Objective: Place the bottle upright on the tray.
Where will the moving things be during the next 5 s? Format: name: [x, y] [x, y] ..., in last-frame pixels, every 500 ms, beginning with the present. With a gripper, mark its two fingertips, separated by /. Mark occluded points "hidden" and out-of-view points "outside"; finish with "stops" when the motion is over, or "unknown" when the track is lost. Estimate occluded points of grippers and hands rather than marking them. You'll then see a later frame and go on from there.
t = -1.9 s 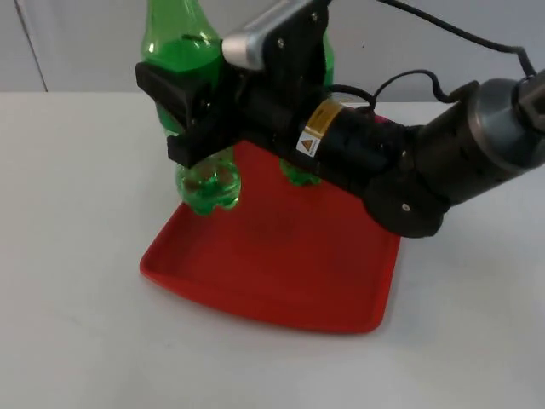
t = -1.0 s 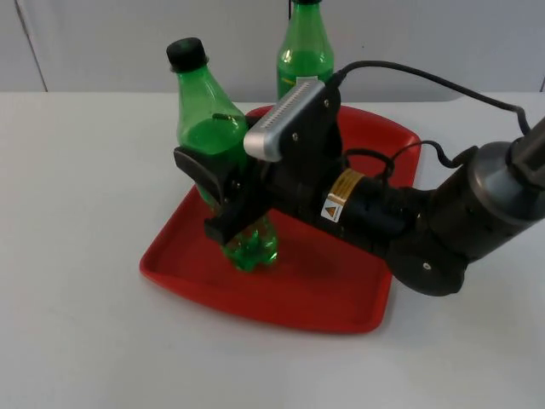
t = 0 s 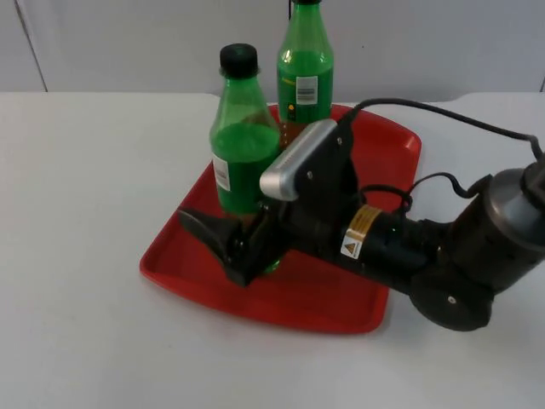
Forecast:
robot's right gripper: [190, 208]/[238, 162] [224, 205]/[276, 162] [247, 222]/[299, 179] [308, 237]/[363, 196] [419, 227]/[488, 193] [522, 180]/outside outside outside outside outside outside

